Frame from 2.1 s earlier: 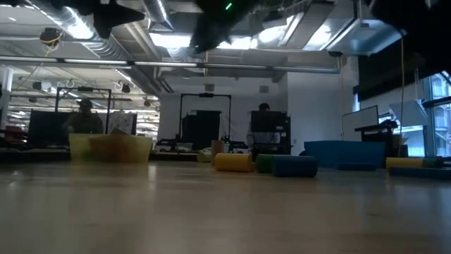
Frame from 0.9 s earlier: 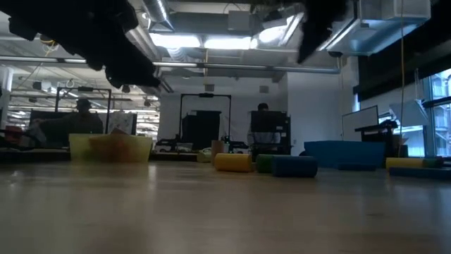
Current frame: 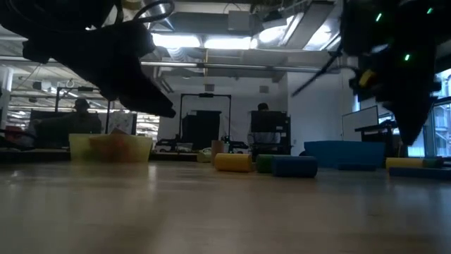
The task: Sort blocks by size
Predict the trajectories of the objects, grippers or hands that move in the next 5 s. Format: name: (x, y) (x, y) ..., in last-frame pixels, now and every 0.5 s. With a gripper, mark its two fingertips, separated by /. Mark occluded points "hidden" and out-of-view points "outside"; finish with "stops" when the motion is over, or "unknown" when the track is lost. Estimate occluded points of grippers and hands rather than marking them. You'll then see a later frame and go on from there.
flat blue block: (421, 173) (421, 173) (399, 155) (377, 137) (354, 119) (330, 114) (326, 135) hidden hidden hidden hidden
robot's left gripper: (174, 113)/(170, 106) (179, 105)/(174, 101) (186, 101)/(182, 102) stops
robot's right gripper: (410, 146)/(415, 140) (420, 171)/(425, 166) (422, 181)/(426, 178) (405, 163)/(409, 161) (354, 121)/(357, 119) (327, 113)/(332, 111) (323, 138)/(330, 138) (322, 149)/(329, 149) (318, 135)/(330, 135) (334, 103)/(341, 104) (351, 136)/(354, 133)

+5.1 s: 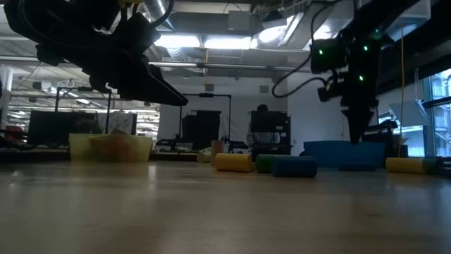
flat blue block: (357, 167) (357, 167) (357, 167) (355, 167) (355, 167) (355, 167) (355, 167) (353, 162) (336, 135) (325, 123) (328, 139)
robot's right gripper: (354, 144)/(355, 141) (352, 162)/(355, 157) (356, 170)/(359, 168) (357, 169)/(361, 167) (349, 143)/(349, 143) (357, 157)/(361, 155) (354, 171)/(358, 169) (353, 169)/(356, 168) (339, 136)/(342, 136) (321, 120)/(326, 120) (326, 142)/(332, 141)

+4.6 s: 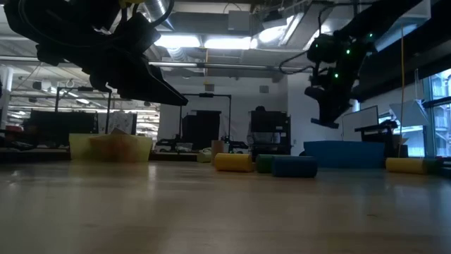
flat blue block: (325, 123) (329, 143) hidden hidden hidden hidden hidden hidden hidden hidden hidden
yellow cylinder block: (406, 165) (406, 165) (406, 165) (406, 165) (406, 165) (406, 165) (404, 165) (397, 165) (369, 142) (311, 93) (265, 57)
robot's left gripper: (186, 101)/(181, 102) (186, 101)/(181, 102) (186, 101)/(181, 102) (186, 101)/(181, 102) (186, 101)/(181, 102) (186, 101)/(182, 101) (186, 101)/(182, 101) (186, 101)/(182, 101) (186, 100)/(182, 97) (186, 94)/(184, 85) (205, 61)/(204, 40)
robot's right gripper: (321, 124)/(327, 124) (326, 144)/(332, 143) (324, 139)/(336, 138) (346, 106)/(357, 105) (375, 122)/(385, 118) (394, 153)/(404, 147) (402, 164)/(413, 159) (402, 173)/(411, 170) (372, 156)/(378, 155) (300, 102)/(303, 107) (257, 66)/(259, 75)

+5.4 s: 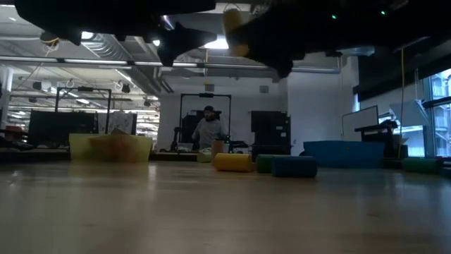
yellow cylinder block: (235, 33) (206, 17) (186, 16) (134, 16) (29, 4) hidden hidden hidden hidden hidden hidden
robot's left gripper: (215, 34)/(213, 6) (223, 21)/outside (222, 12)/(221, 1) (173, 8)/outside (69, 9)/outside outside outside outside (53, 37)/(13, 9) (122, 35)/(100, 18) (125, 74)/(107, 63)
robot's right gripper: (227, 39)/(229, 50) (197, 21)/(200, 33) (196, 14)/(200, 29) outside/(215, 11) outside/(227, 31) (230, 5)/(228, 37) (229, 18)/(231, 45) (231, 25)/(233, 51) (276, 51)/(273, 68) (302, 140)/(299, 134) (297, 165)/(295, 161)

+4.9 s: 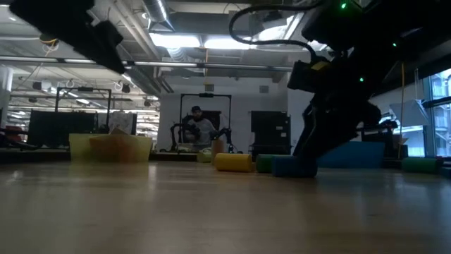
blue cylinder block: (295, 167) (290, 167) (273, 150) (240, 102) (229, 84) (223, 76) (220, 72) (213, 61) (117, 38) hidden hidden
robot's left gripper: (125, 69)/(107, 58) (126, 82)/(109, 71) (146, 71)/(135, 58) (166, 71)/(157, 54) (189, 76)/(182, 61) (218, 69)/(214, 53) (224, 71)/(223, 61) (223, 68)/(222, 61) (148, 29)/(137, 17) outside outside
robot's right gripper: (298, 164)/(295, 159) (298, 184)/(297, 179) (277, 165)/(276, 163) (244, 113)/(245, 118) (227, 91)/(230, 99) (223, 81)/(226, 90) (222, 78)/(225, 87) (220, 71)/(224, 86) (248, 29)/(237, 70) (247, 45)/(240, 80) (247, 52)/(242, 84)

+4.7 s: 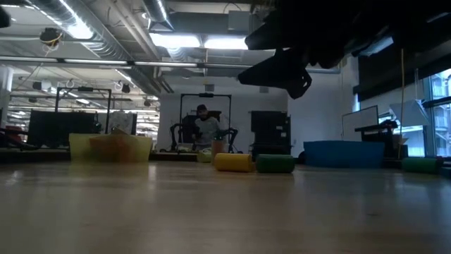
yellow cylinder block: (233, 162) (233, 162) (233, 162) (233, 162) (233, 162) (233, 162) (233, 162) (233, 162) (233, 162) (232, 161) (230, 152)
robot's left gripper: outside outside outside outside (133, 31)/(112, 13) (194, 92)/(187, 88) (211, 118)/(204, 116) (221, 128)/(214, 127) (235, 135)/(231, 137) (231, 163)/(227, 166) (224, 155)/(222, 156)
robot's right gripper: (246, 48)/(240, 81) (247, 52)/(242, 84) (250, 61)/(245, 91) (248, 72)/(246, 97) (249, 76)/(248, 101) (250, 78)/(249, 103) (252, 83)/(251, 106) (254, 90)/(254, 113) (255, 100)/(255, 121) (256, 101)/(256, 122) (258, 105)/(258, 125)

